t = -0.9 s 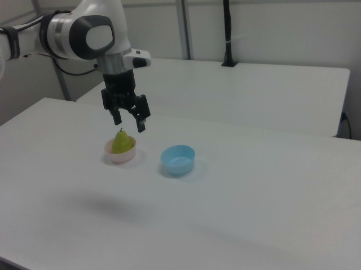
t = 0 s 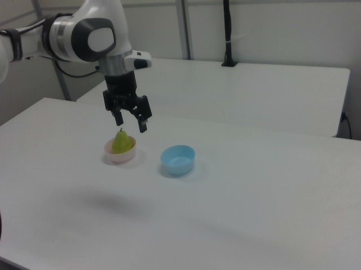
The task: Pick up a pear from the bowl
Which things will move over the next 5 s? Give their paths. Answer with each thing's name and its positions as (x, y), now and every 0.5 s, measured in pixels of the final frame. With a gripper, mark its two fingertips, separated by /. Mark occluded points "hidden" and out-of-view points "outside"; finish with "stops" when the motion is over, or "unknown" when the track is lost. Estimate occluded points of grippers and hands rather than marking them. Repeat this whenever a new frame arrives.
green pear: (122, 143) (122, 143) (122, 143) (121, 144) (120, 142) (119, 126) (124, 148) (129, 171) (132, 184) (134, 187) (136, 190)
gripper: (144, 131)/(122, 125) (135, 128)/(114, 124) (126, 134)/(106, 131) (130, 145)/(112, 142) (130, 147)/(116, 145) (129, 129)/(114, 127) (135, 137)/(117, 134) (139, 176)/(120, 174) (145, 188)/(126, 188) (154, 167)/(129, 166) (139, 133)/(117, 130)

